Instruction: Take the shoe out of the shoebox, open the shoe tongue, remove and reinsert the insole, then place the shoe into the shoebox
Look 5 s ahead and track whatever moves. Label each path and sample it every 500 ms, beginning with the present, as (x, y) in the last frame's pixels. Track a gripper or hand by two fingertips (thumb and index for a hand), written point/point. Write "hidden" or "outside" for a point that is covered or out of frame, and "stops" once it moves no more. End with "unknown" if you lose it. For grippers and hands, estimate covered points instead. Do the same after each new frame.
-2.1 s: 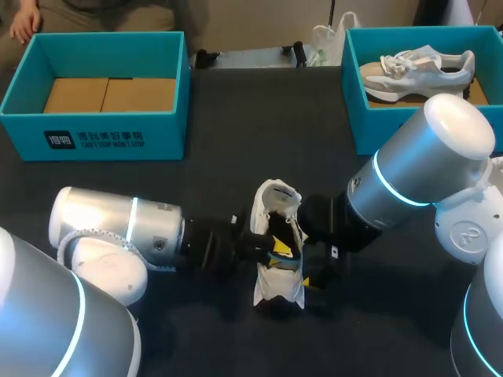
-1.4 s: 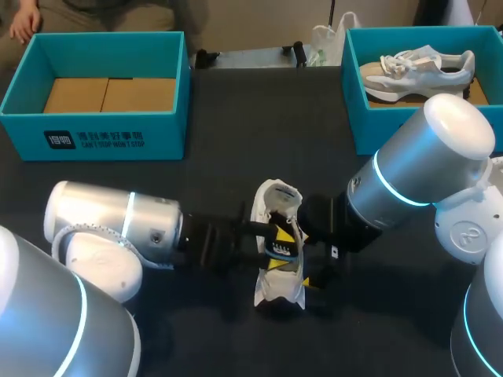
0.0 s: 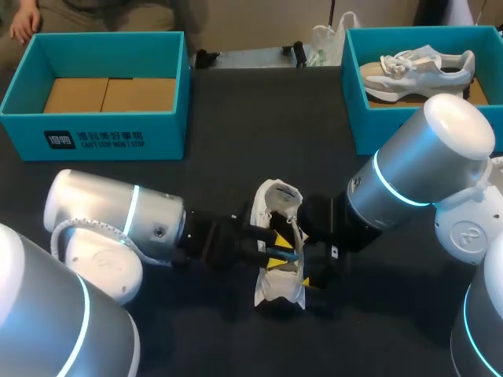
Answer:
robot's left gripper: (290, 249)/(287, 260) (281, 249)/(276, 262) (274, 249)/(267, 261) (261, 238)/(249, 250) (245, 220)/(232, 229) (242, 209)/(227, 216) (232, 198)/(232, 198) (252, 207)/(251, 207) (265, 224)/(264, 223) (270, 245)/(269, 245) (273, 251)/(272, 250)
robot's right gripper: (307, 285)/(309, 246) (307, 285)/(309, 246) (323, 277)/(325, 239) (352, 272)/(351, 235) (370, 263)/(371, 227) (406, 261)/(408, 224) stops

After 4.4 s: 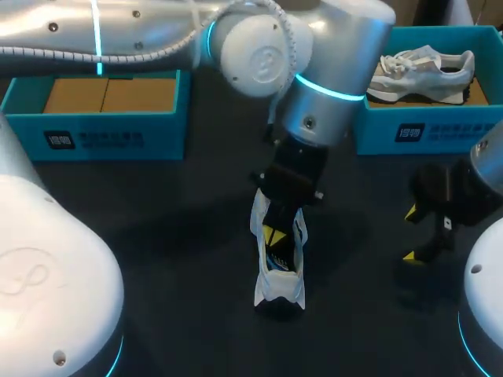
robot's left gripper: (269, 241)/(268, 241) (271, 247)/(270, 246) (272, 266)/(271, 265) (274, 268)/(273, 268) (262, 276)/(261, 275) (276, 272)/(275, 272) (266, 278)/(265, 278) (282, 278)/(281, 278) (276, 291)/(276, 291) (280, 281)/(280, 281) (276, 280)/(276, 280)

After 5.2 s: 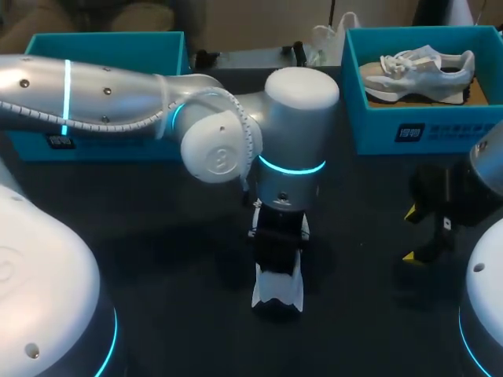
robot's left gripper: (272, 280)/(271, 279) (281, 276)/(280, 275) (274, 258)/(274, 258) (276, 254)/(276, 254) (289, 256)/(267, 253) (302, 248)/(258, 244) (300, 228)/(256, 224) (301, 190)/(257, 187) (292, 175)/(273, 174) (292, 198)/(276, 196) (287, 214)/(273, 213)

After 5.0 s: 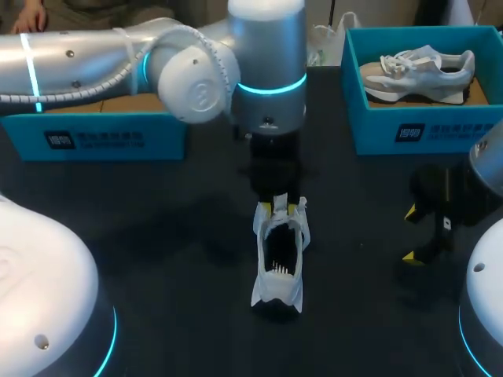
robot's left gripper: (287, 214)/(273, 213) (294, 214)/(278, 213) (291, 231)/(276, 229) (292, 239)/(277, 238) (287, 230)/(244, 236) (286, 240)/(239, 252) (277, 241)/(241, 269) (278, 253)/(264, 295) (277, 260)/(270, 304) (285, 271)/(279, 314) (286, 279)/(282, 321)

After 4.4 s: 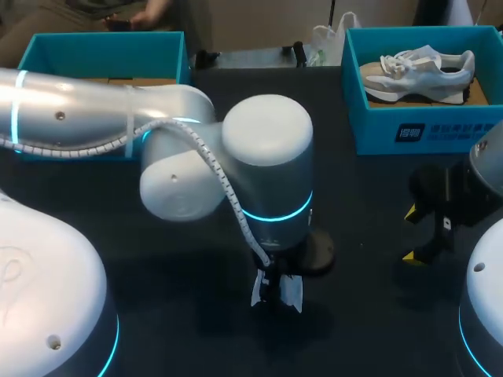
white sneaker with black logo: (280, 251) (280, 251) (280, 251) (285, 238) (290, 226) (272, 195) (252, 166) (229, 118) (184, 61) (142, 34) (122, 23)
robot's left gripper: (283, 268)/(277, 311) (286, 279)/(282, 321) (283, 285)/(279, 323) (280, 303)/(279, 310) (280, 289)/(279, 296) (254, 241)/(252, 248) (229, 202)/(228, 208) (223, 178)/(222, 185) (172, 116)/(170, 123) (122, 77)/(119, 83) (92, 61)/(90, 66)

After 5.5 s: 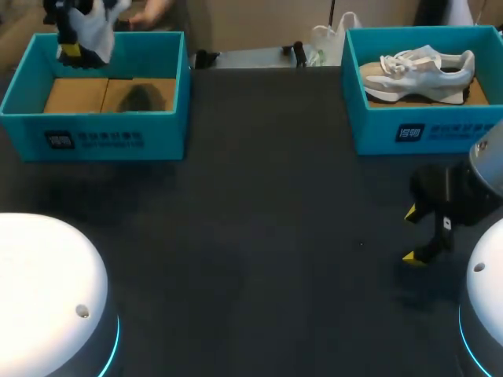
white sneaker with black logo: (96, 13) (53, 3) (57, 11) (62, 16) (67, 20) (72, 25) (76, 38) (80, 53) (85, 68) (83, 75) (84, 85)
hand on the left: outside outside outside outside outside outside outside (49, 17)/(42, 24) (44, 16)/(36, 22) (40, 17)/(34, 25) (37, 27)/(31, 35)
hand on the right: (130, 20)/(126, 28) (130, 20)/(126, 28) (130, 20)/(126, 28) outside outside outside outside (116, 9)/(110, 17) outside (90, 2)/(76, 11) (86, 2)/(69, 9)
robot's left gripper: (77, 50)/(76, 55) (33, 31)/(31, 36) (17, 41)/(12, 45) (16, 44)/(10, 47) outside (1, 34)/outside (1, 35)/outside (12, 54)/(5, 53) (20, 70)/(13, 70) (19, 74)/(11, 74) (21, 93)/(14, 92)

